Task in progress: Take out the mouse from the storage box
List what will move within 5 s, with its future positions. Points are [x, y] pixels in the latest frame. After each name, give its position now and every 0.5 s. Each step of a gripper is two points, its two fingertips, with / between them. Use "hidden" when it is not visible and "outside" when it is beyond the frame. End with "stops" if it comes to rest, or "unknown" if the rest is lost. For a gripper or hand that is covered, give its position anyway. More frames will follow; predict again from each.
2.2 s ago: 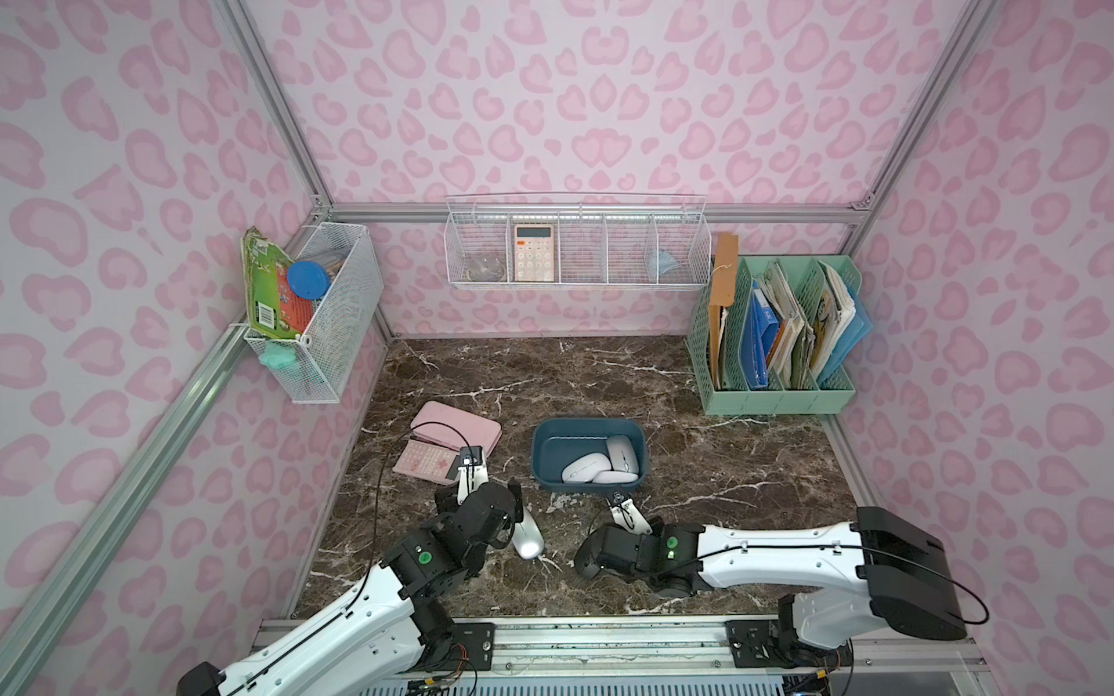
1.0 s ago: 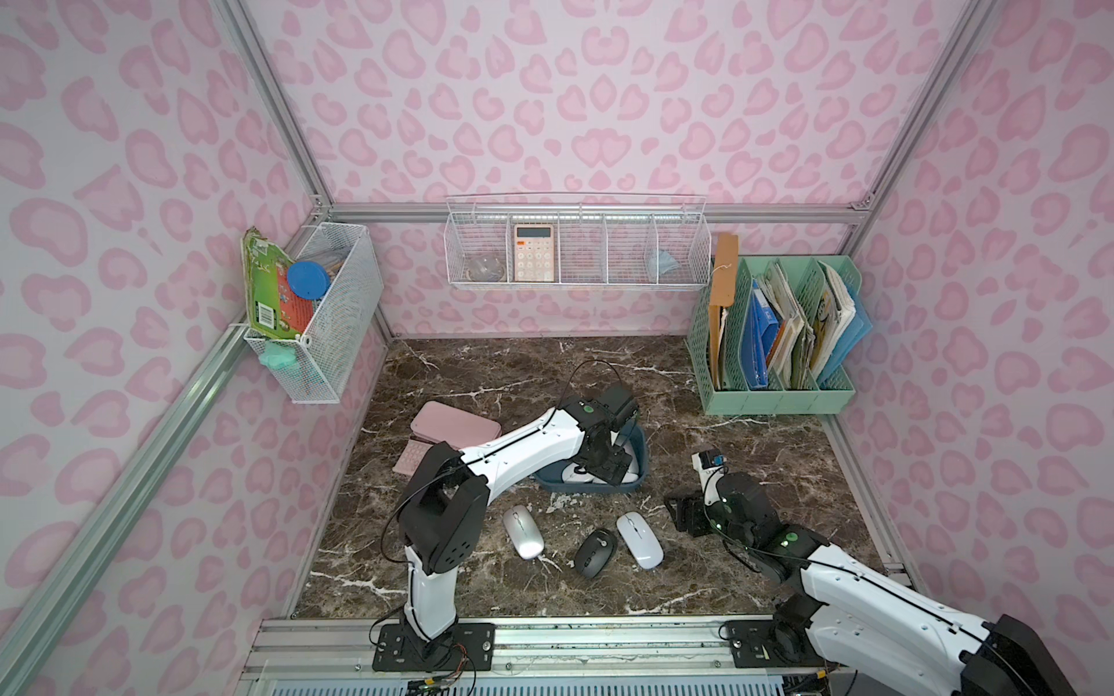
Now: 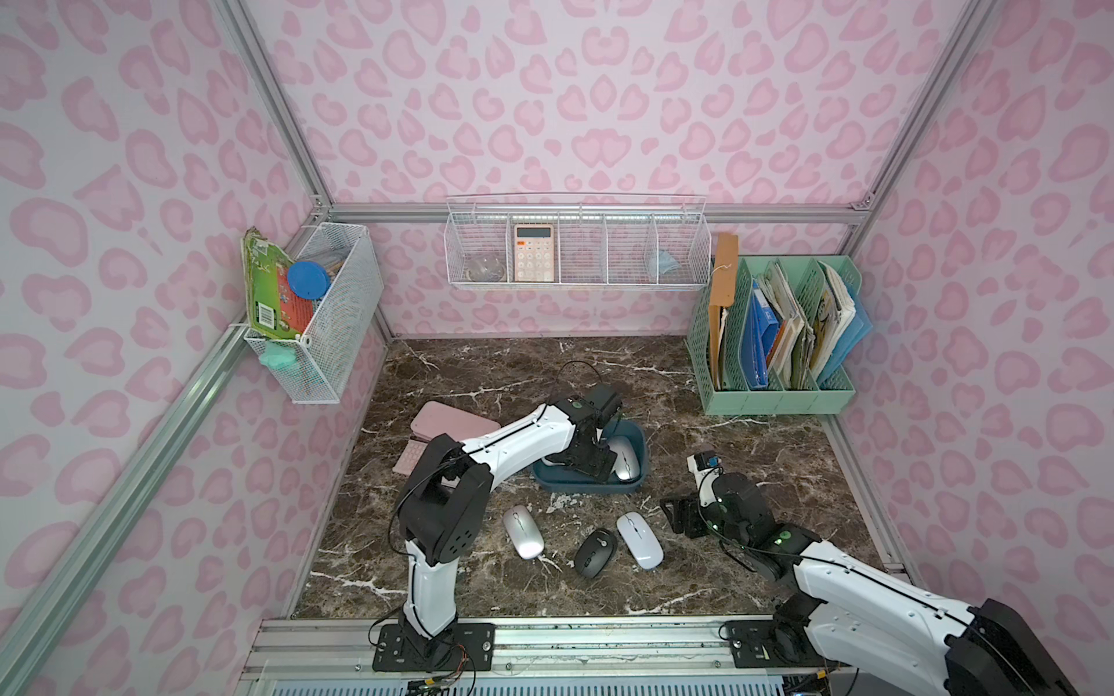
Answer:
slim white mouse: hidden [592, 465] [594, 465] [594, 465] [592, 466] [585, 463] [562, 477] [494, 522] [482, 541] [510, 531] [507, 535]
robot's left gripper: [566, 459]/[602, 473] [564, 454]/[605, 449] [581, 465]/[616, 448] [583, 469]/[611, 454] [585, 473]/[600, 465] [580, 465]/[594, 458] [556, 473]/[570, 466] [487, 521]/[501, 511] [479, 544]/[492, 532] [509, 533]/[521, 524] [502, 539]/[522, 525]

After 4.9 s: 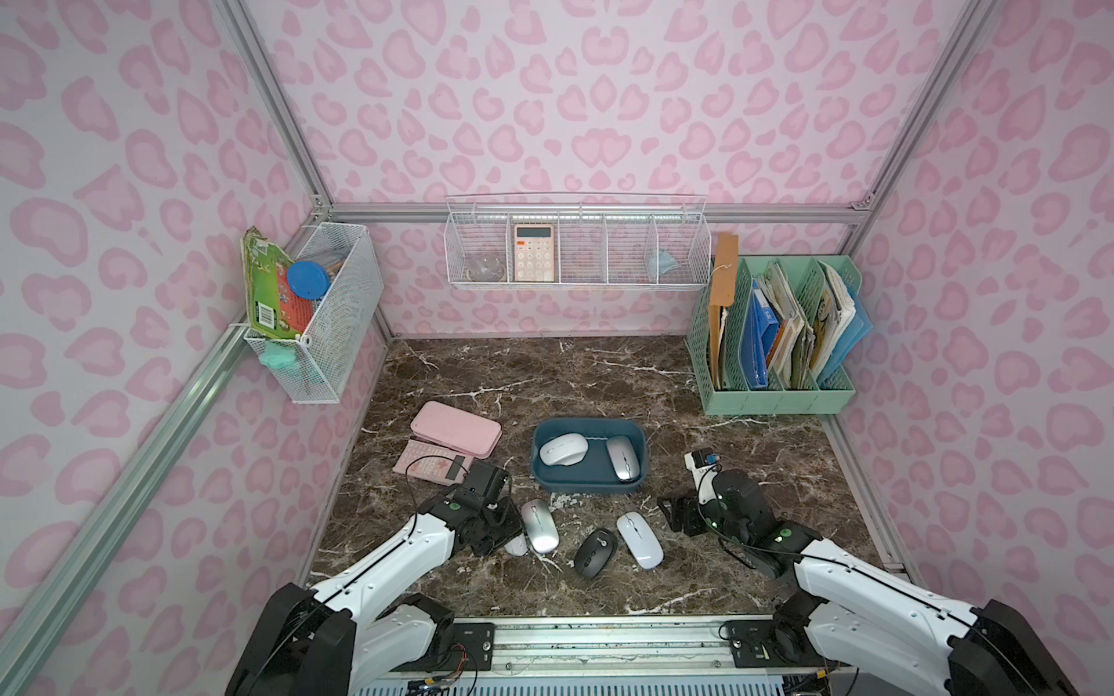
grey mouse: [623, 458] [623, 458] [623, 458] [620, 459] [618, 461] [613, 461] [609, 461] [607, 461] [607, 453] [648, 461] [677, 488]
robot's left gripper: [506, 537]/[524, 524] [471, 538]/[510, 513] [443, 517]/[486, 496] [446, 512]/[491, 495] stops
robot's right gripper: [658, 501]/[687, 494] [658, 494]/[688, 487] [603, 460]/[637, 445] [592, 454]/[622, 444] [602, 459]/[629, 451] [593, 460]/[619, 451] [590, 461]/[619, 451] [590, 463]/[615, 454] [587, 450]/[611, 441] [630, 453]/[657, 446] [668, 480]/[694, 476]

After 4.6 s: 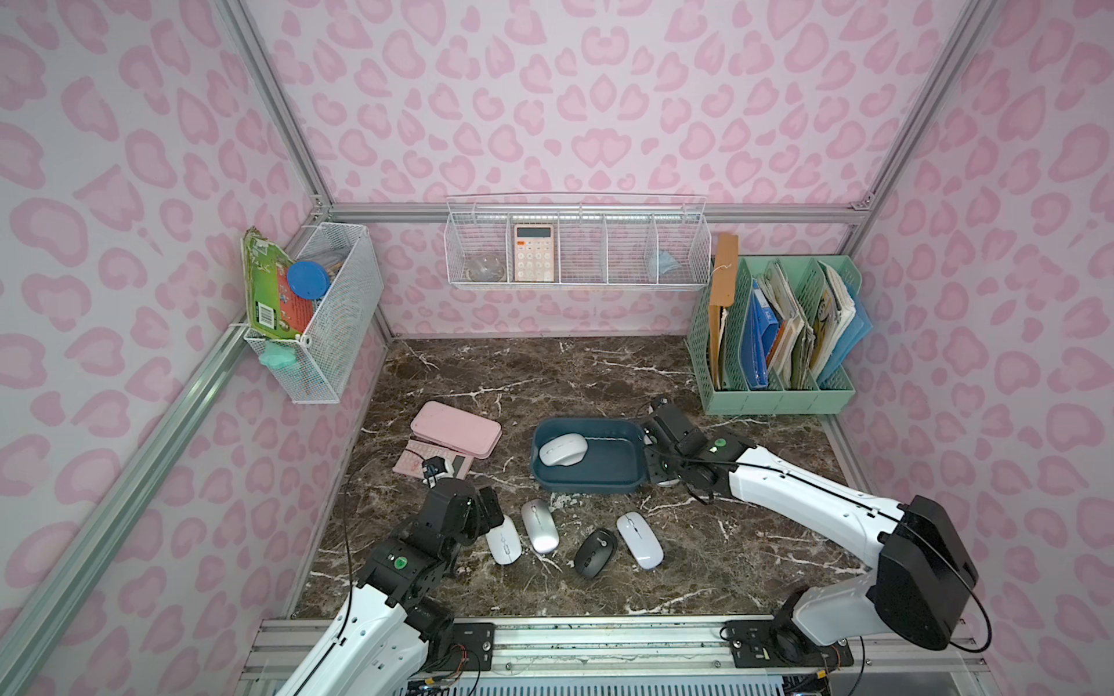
grey mouse: [663, 465] [682, 496] [674, 517] stops
robot's left gripper: [450, 511]/[495, 494] [452, 512]/[497, 496] [453, 512]/[498, 496] [452, 512]/[497, 496] [477, 486]/[521, 473] [546, 436]/[588, 440] [554, 439]/[587, 448] [560, 447]/[589, 457] [554, 445]/[592, 459] [560, 449]/[592, 461] [567, 449]/[591, 458]
robot's right gripper: [646, 459]/[672, 453] [668, 491]/[694, 488] [656, 515]/[683, 507] [650, 508]/[684, 498] [663, 494]/[700, 486] stops

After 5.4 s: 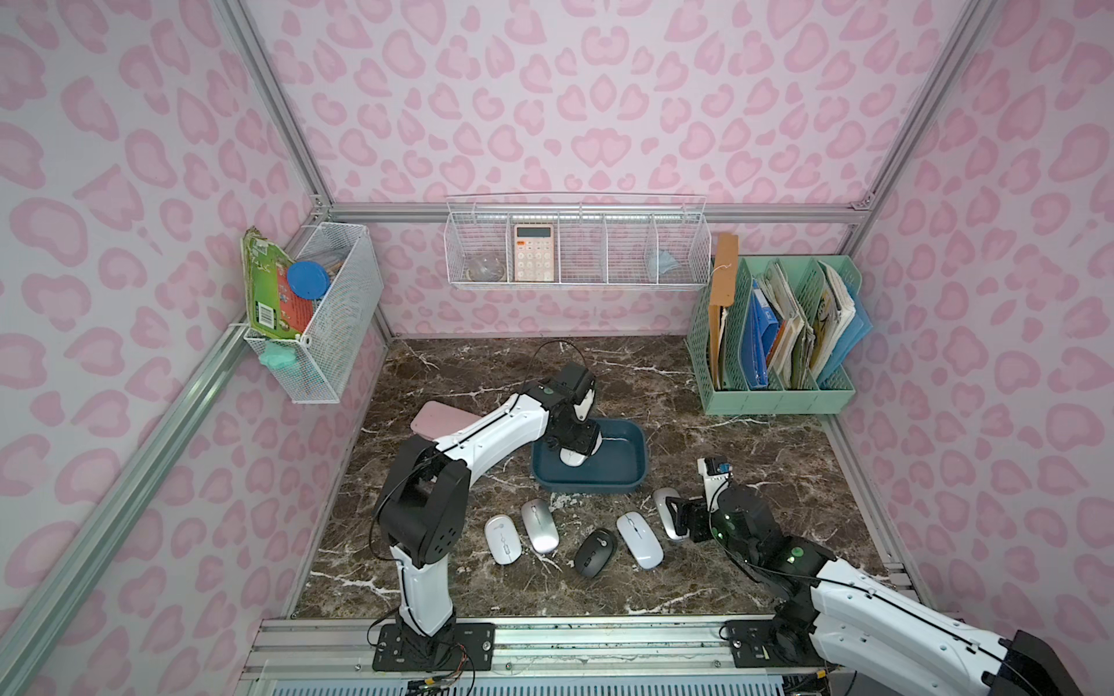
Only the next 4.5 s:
slim white mouse: [503, 539] [503, 539] [503, 539] [511, 537] [532, 533] [542, 531] stops
rounded white mouse: [581, 447] [541, 477] [479, 539] [475, 548] [501, 533] [508, 526] stops
silver mouse: [540, 525] [540, 525] [540, 525] [546, 524] [561, 521] [573, 520] stops
robot's left gripper: [569, 438]/[594, 446] [527, 470]/[557, 471] [447, 543]/[478, 527] [448, 558]/[475, 540] [486, 532]/[514, 520] [482, 521]/[526, 502] [432, 467]/[482, 447] [403, 454]/[450, 434] [414, 446]/[458, 435] [414, 431]/[455, 421]
robot's right gripper: [667, 500]/[702, 493] [667, 500]/[702, 493] [666, 502]/[701, 495] [666, 501]/[701, 495] [667, 501]/[701, 494] [668, 499]/[702, 493] [689, 449]/[734, 450] [718, 432]/[768, 437] [744, 434]/[794, 444] [746, 435]/[795, 441]

